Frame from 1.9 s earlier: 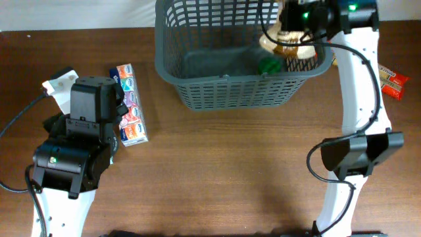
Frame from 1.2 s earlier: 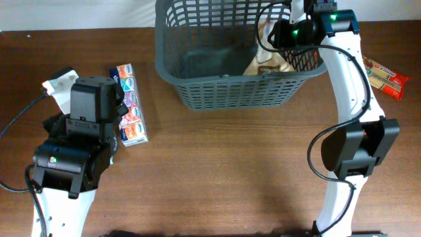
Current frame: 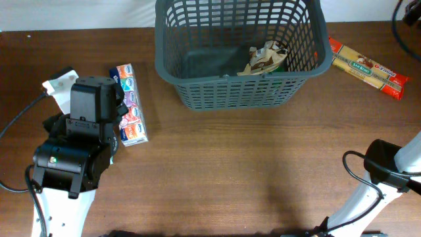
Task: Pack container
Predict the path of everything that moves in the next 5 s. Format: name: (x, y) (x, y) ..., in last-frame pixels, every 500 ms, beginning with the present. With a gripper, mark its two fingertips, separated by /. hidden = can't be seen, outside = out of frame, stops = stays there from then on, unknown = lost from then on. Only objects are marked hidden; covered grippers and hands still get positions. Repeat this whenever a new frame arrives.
red and yellow spaghetti pack: (367, 67) (367, 67) (367, 67) (367, 67) (367, 67) (367, 67) (367, 67) (366, 68) (364, 69) (355, 79) (355, 91)
robot's right gripper: (412, 9)/outside (399, 22)/(402, 57) (378, 46)/(374, 76) (388, 49)/(379, 77) (381, 64)/(372, 90) (384, 70)/(373, 94) (384, 66)/(373, 91) (381, 69)/(370, 93) (374, 77)/(369, 89) (368, 89)/(368, 90) (367, 104)/(367, 105)

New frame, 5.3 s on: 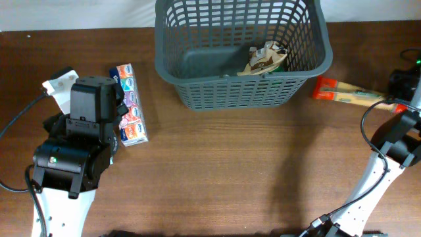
red and yellow spaghetti pack: (360, 96) (396, 90) (409, 101) (409, 101) (409, 101) (409, 101) (409, 101) (409, 101) (408, 101) (402, 104) (400, 107)
robot's right gripper: (389, 100)/(389, 101) outside outside outside outside outside outside/(420, 123) outside outside/(415, 126) outside/(405, 131) outside/(406, 131)

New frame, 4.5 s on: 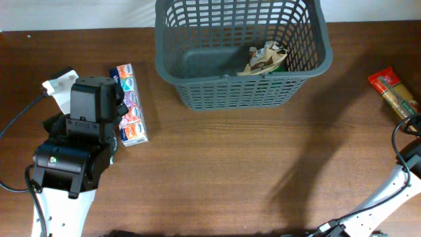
red and yellow spaghetti pack: (402, 104) (400, 106) (399, 110) (404, 100) (394, 79) (334, 54) (281, 31) (272, 30) (267, 43) (265, 46) (266, 46)
robot's right gripper: outside/(406, 131) outside/(406, 131) (417, 126)/(416, 127) (420, 123)/(419, 124) outside outside outside (271, 3)/(272, 3) (266, 27)/(275, 26) (254, 34)/(285, 32) outside

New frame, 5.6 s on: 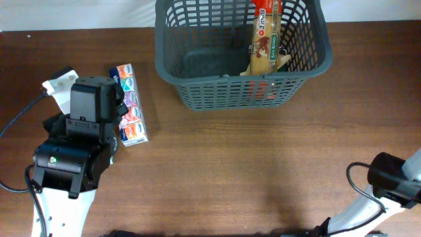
colourful tissue multipack: (129, 105) (129, 105) (129, 105) (129, 105) (129, 105) (129, 105) (128, 103) (118, 83) (113, 20) (205, 18) (211, 34)
robot's left gripper: (64, 118)/(103, 94) (69, 117)/(108, 94) (81, 101)/(118, 80) (89, 91)/(122, 80) (104, 93)/(134, 86) (120, 111)/(147, 103) (127, 115)/(141, 111) (122, 94)/(127, 93) outside outside (208, 13)/(214, 14)
robot's right gripper: outside (401, 84)/outside stops

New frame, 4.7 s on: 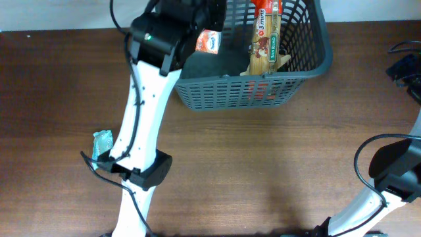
colourful tissue multipack: (211, 21) (211, 43) (214, 53) (216, 59) stops
robot's left gripper: outside (209, 32)/(214, 33) (196, 32)/(228, 38) (189, 6)/(227, 11) (147, 21)/(190, 16) (72, 53)/(105, 21) (92, 68)/(134, 60) (80, 89)/(125, 80) (87, 129)/(122, 116) (83, 153)/(114, 136) (82, 141)/(114, 131)

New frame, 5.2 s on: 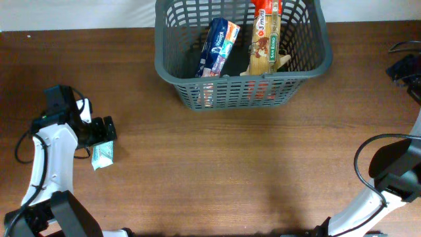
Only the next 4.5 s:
small teal packet: (103, 149) (103, 149) (103, 149) (103, 149) (103, 149) (105, 146) (78, 28) hidden hidden (241, 63)
robot's left gripper: (82, 145)/(114, 134) (92, 158)/(122, 146) (95, 160)/(124, 149) (95, 159)/(124, 148) (99, 156)/(116, 150) (113, 144)/(114, 143) (84, 13)/(85, 12) outside (228, 17)/(230, 17) (222, 28)/(232, 31)

